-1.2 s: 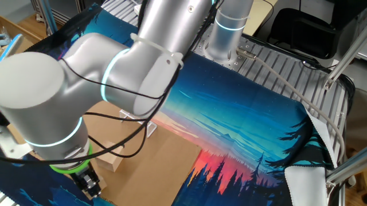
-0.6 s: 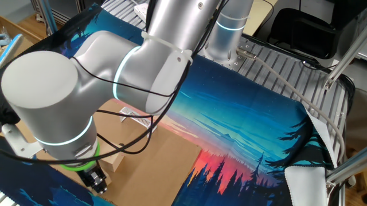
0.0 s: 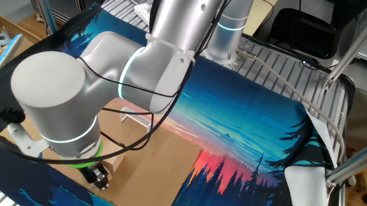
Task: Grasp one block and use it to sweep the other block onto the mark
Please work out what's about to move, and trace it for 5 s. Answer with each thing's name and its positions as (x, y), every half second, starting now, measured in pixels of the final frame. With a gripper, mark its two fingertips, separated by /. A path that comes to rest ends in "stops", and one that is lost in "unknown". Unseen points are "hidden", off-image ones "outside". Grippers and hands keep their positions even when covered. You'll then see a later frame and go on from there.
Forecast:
wooden block: (98, 177) (96, 173) (101, 172) (96, 169) (92, 168) (90, 171) (102, 171) (111, 168) (105, 171) (93, 171) (85, 163)
wooden block: (110, 156) (111, 155) (113, 153) (115, 150) (117, 149) stops
gripper: (102, 184)/(90, 170) (100, 177)/(87, 164) (107, 175)/(96, 161) (104, 178)/(92, 164) (91, 176)/(80, 162) (97, 176)/(86, 161) (106, 178)/(95, 163) (114, 174)/(103, 159) (108, 176)/(99, 161) (98, 177)/(89, 161) (88, 168)/(78, 153)

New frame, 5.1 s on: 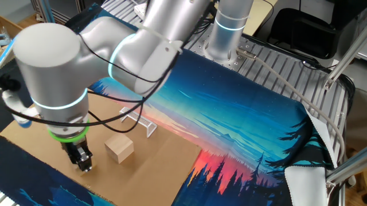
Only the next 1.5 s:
gripper: (86, 167)/(76, 154) (88, 166)/(79, 151) (88, 166)/(76, 143) (89, 151)/(72, 130)

